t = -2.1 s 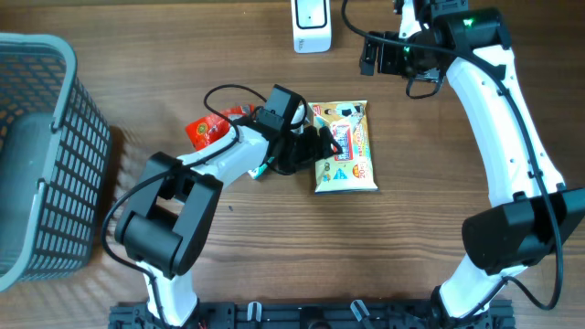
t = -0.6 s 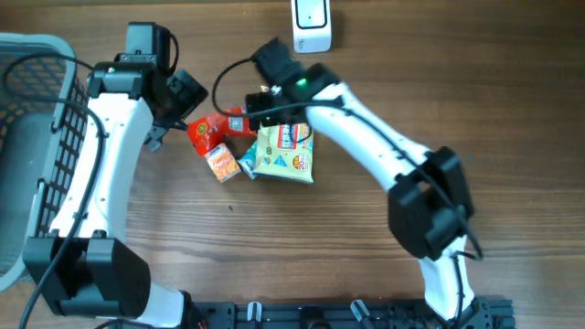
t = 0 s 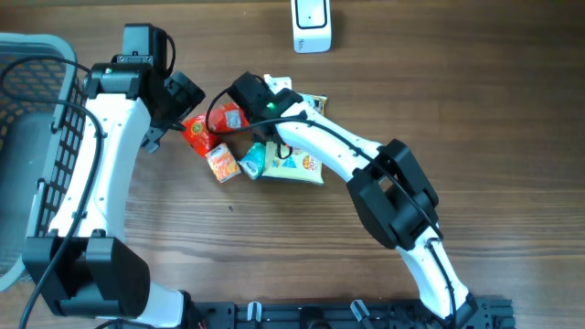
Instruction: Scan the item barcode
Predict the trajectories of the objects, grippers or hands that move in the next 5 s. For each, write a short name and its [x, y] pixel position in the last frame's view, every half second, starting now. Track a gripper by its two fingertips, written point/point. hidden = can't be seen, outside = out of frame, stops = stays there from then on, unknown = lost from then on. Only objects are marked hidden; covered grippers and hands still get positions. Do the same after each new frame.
pale yellow wipes pack: [295, 137] [309, 140] [323, 140] [333, 138] [319, 138] [314, 138] [303, 140] [437, 96] [373, 143] [369, 135] [364, 139]
teal tissue pack: [253, 161] [256, 160] [254, 161] [254, 162] [254, 162] [254, 162] [232, 169] stops
orange tissue pack: [222, 163] [222, 163] [224, 164] [225, 164] [225, 164] [225, 164] [201, 167] stops
robot's left gripper: [158, 136]/[191, 102] [167, 132]/[201, 100] [292, 156]/[324, 142] [303, 150]/[327, 136] [284, 130]/[284, 130] [275, 142]/[310, 123] [253, 155]/[284, 134] [251, 156]/[283, 135] [250, 157]/[283, 134] [274, 160]/[308, 142] [304, 140]/[323, 130]
robot's right gripper: [269, 126]/[296, 124] [290, 112]/[290, 112] [359, 107]/[398, 115] [338, 136]/[361, 145] [336, 140]/[359, 149] [324, 135]/[344, 140] [318, 141]/[318, 141] [441, 81]/[442, 81] [343, 136]/[374, 126] [385, 107]/[416, 116] [367, 119]/[388, 129]

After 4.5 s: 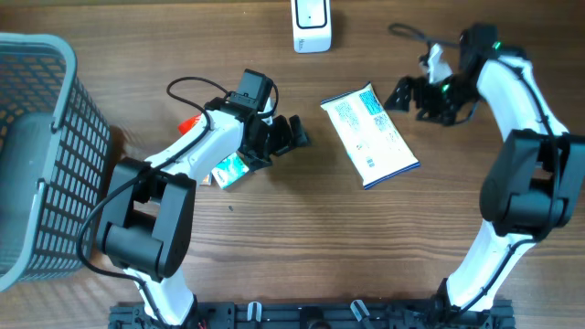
pale yellow wipes pack: [369, 135] [364, 139] [358, 143] [354, 143] [350, 86] [340, 27] [331, 22] [322, 16] [368, 33] [519, 89] [579, 112]
red snack bag: [214, 122] [214, 122] [214, 122] [214, 122] [217, 114] [218, 111] stops
robot's left gripper: [274, 160]/[308, 142] [304, 140]/[323, 130] [330, 142]/[330, 142] [329, 142]/[332, 139] [264, 120]/[290, 93] [256, 113]/[284, 87] stops
robot's right gripper: [385, 107]/[416, 116] [367, 119]/[388, 129] [346, 129]/[367, 140] [350, 144]/[354, 147] [357, 94]/[358, 95] [345, 26]/[346, 27] outside outside outside [558, 87]/[575, 90] outside/[506, 18]

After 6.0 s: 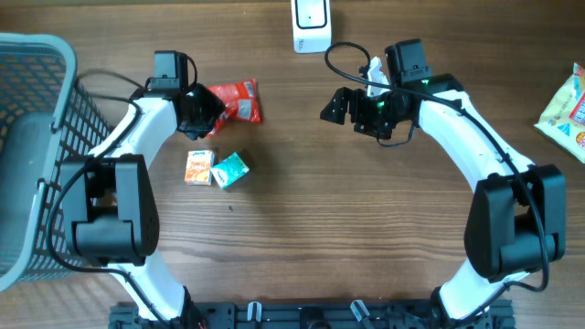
red snack bag: [227, 105] [246, 120] [265, 136] [280, 148] [278, 149] [273, 148] [300, 116] [316, 97] [347, 0] [321, 4] [498, 32]
robot's left gripper: [213, 123]/[225, 107] [225, 77]/[225, 77] [273, 124]/[273, 124] [181, 127]/[216, 97] [229, 118]/[230, 118] [268, 135]/[268, 135] [217, 111]/[252, 87] [211, 111]/[245, 86] stops
robot's right gripper: [322, 115]/[354, 127] [327, 105]/[342, 110] [324, 123]/[342, 128] [286, 132]/[315, 148] [273, 138]/[299, 159] [280, 144]/[289, 152] [321, 123]/[322, 123] [370, 46]/[373, 45] outside [318, 8]/[318, 5] outside

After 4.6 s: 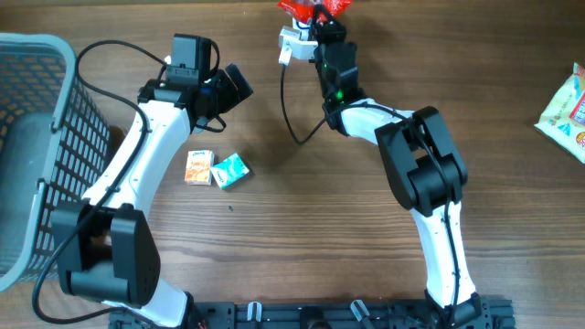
red snack bag: [314, 5] [544, 38] [546, 89] stops
teal tissue pack: [230, 170] [230, 170] [230, 170] [230, 170] [230, 170] [230, 170] [230, 170] [237, 168] [269, 160] [292, 155] [301, 158]
robot's left gripper: [211, 111]/[245, 86] [211, 111]/[245, 86] [211, 111]/[245, 86] [211, 111]/[245, 86] [211, 111]/[245, 86] [244, 148]/[281, 128] [211, 176]/[244, 153] [204, 167]/[204, 167] [276, 171]/[276, 171] [248, 151]/[249, 151] [278, 144]/[278, 144]
robot's right gripper: [317, 9]/[318, 7] [542, 39]/[544, 39] [520, 104]/[561, 99] [440, 38]/[473, 51] [372, 91]/[400, 109] [349, 104]/[386, 117] [328, 127]/[365, 139] [317, 132]/[354, 141] [318, 135]/[355, 144] [289, 142]/[289, 142] [318, 151]/[318, 151]

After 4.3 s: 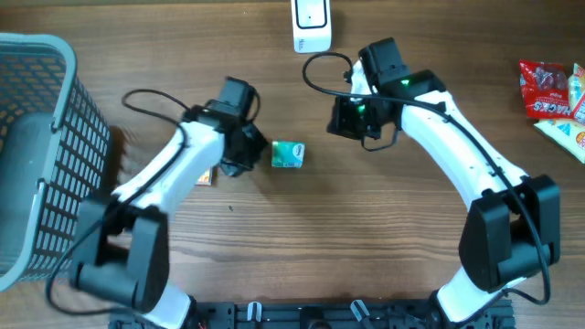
teal tissue pack: [288, 154] [297, 157] [306, 159] [315, 162] [315, 162] [314, 164] [321, 110] [326, 66] hidden hidden hidden
robot's left gripper: [257, 160]/[257, 160] [248, 149]/[248, 149] [299, 157]/[299, 157] [265, 158]/[266, 158] [213, 181]/[249, 154] stops
robot's right gripper: [328, 128]/[328, 129] [306, 157]/[307, 157] [326, 153]/[326, 153] [338, 156]/[341, 157] [309, 158]/[330, 151] [312, 163]/[325, 159] [308, 163]/[309, 163] [328, 63]/[328, 64] [326, 48]/[325, 49] [308, 29]/[310, 29] outside

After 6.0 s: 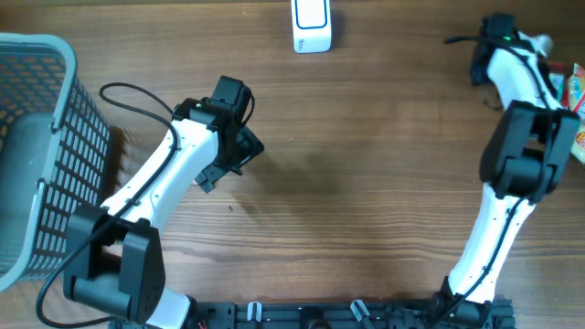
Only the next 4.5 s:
teal tissue pack: [554, 86] [550, 106] stops
orange tissue pack: [199, 167] [199, 167] [199, 167] [199, 167] [199, 167] [200, 168] [252, 173] [285, 176] stops
robot's left gripper: [213, 181]/[248, 154] [213, 181]/[248, 154] [218, 183]/[253, 156] [218, 183]/[253, 156] [183, 181]/[216, 153] [174, 169]/[208, 143] [237, 172]/[255, 163] [208, 122]/[254, 103] [174, 121]/[219, 98] [173, 121]/[219, 98]
robot's right gripper: [552, 91]/[554, 91] [460, 92]/[496, 109] [365, 63]/[413, 75] [370, 61]/[418, 73] [368, 56]/[416, 68] [367, 55]/[415, 68] [367, 53]/[415, 66] [367, 53]/[415, 66] [316, 118]/[353, 132] [276, 176]/[311, 191]

